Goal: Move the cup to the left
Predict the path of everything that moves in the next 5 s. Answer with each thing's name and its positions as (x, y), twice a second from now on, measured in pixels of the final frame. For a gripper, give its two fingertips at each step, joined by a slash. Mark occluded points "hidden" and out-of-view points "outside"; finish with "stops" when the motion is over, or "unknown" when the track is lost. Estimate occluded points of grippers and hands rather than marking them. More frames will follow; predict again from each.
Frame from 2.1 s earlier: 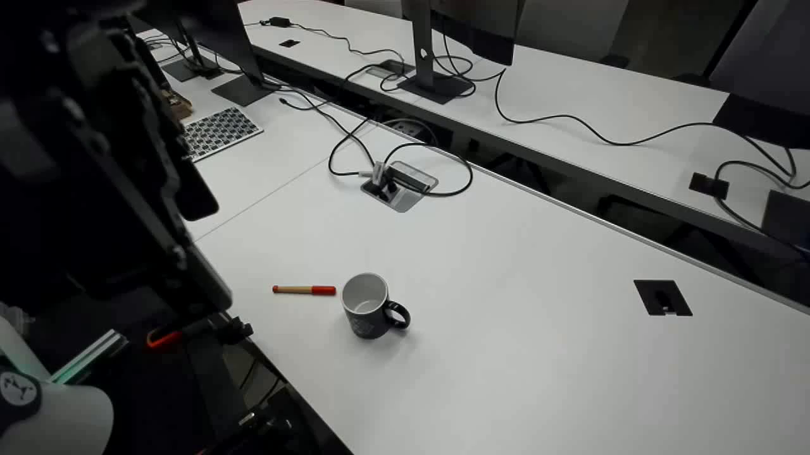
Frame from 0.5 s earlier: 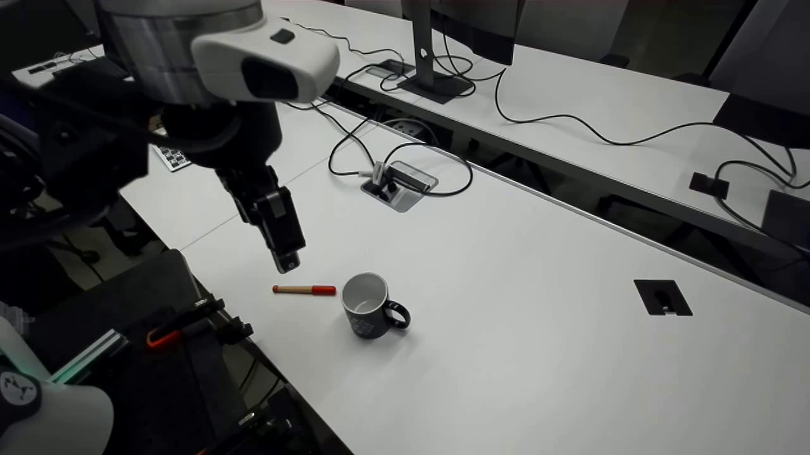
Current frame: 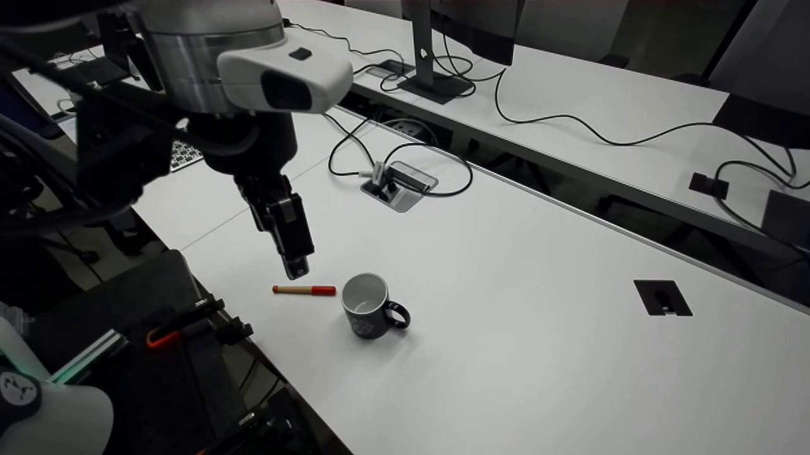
gripper: (302, 275)/(273, 231) (303, 281)/(273, 240) (304, 302)/(283, 263) (326, 316)/(314, 275) (337, 305)/(323, 265) (347, 295)/(334, 251) (355, 301)/(342, 257) (363, 316)/(350, 270) (371, 334)/(358, 288) (377, 338)/(365, 300) (378, 328)/(373, 315)

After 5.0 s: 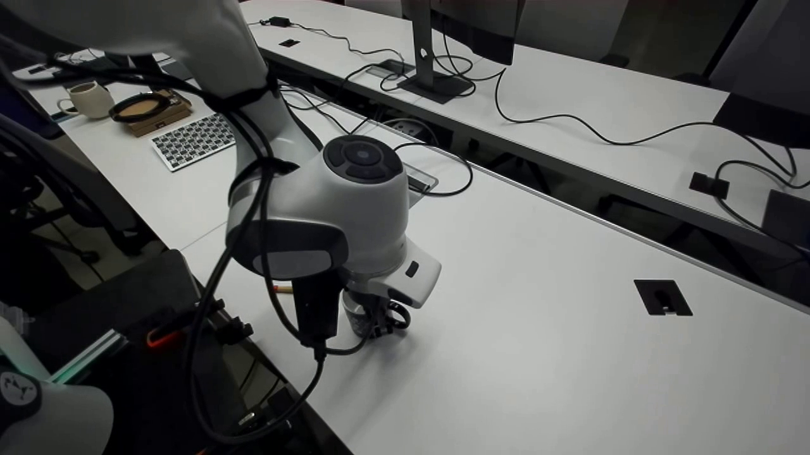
black mug with white interior: (371, 306) (373, 304) (372, 292) (375, 259) (367, 217) (343, 183) (317, 178) (300, 176) (294, 177) stops
gripper: (378, 328)/(373, 315) (377, 322)/(376, 318) (376, 309)/(375, 305) (382, 274)/(380, 270) (379, 230)/(376, 227) (355, 189)/(353, 186) (337, 193)/(334, 191) (325, 202)/(321, 200) (308, 198)/(304, 196) (299, 191)/(296, 189) (310, 196)/(307, 194)

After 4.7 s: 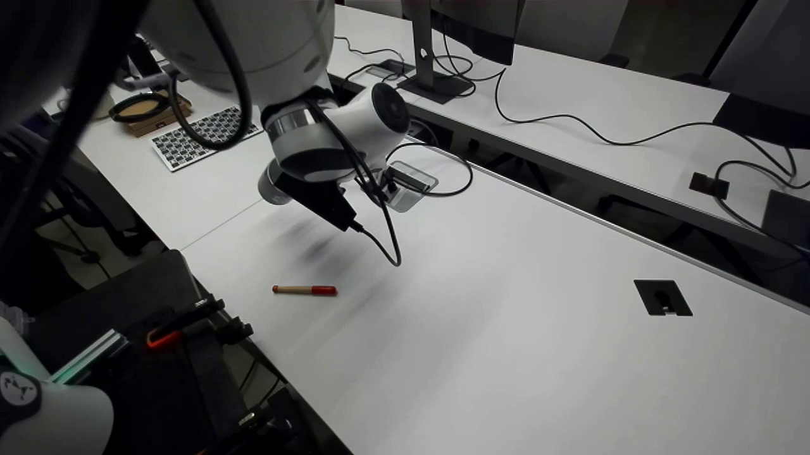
black mug with white interior: (286, 178) (298, 187) (310, 196) (308, 197) (307, 198) (305, 200) (303, 204) (302, 206) stops
gripper: (304, 193)/(301, 191) (315, 200)/(312, 198) (324, 211)/(321, 208) (325, 213)/(323, 211) (325, 216)/(322, 213) (320, 217)/(317, 215) (317, 220)/(314, 217) (319, 222)/(316, 220) stops

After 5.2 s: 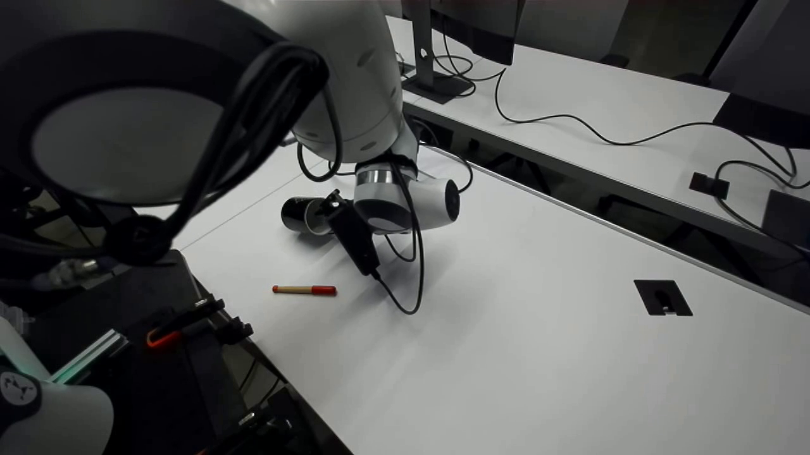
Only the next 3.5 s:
gripper: (325, 232)/(317, 219) (335, 238)/(316, 210) (340, 238)/(322, 207) (357, 223)/(337, 192) (372, 207)/(344, 179) (385, 198)/(349, 173) (391, 204)/(353, 181) (380, 221)/(346, 194)

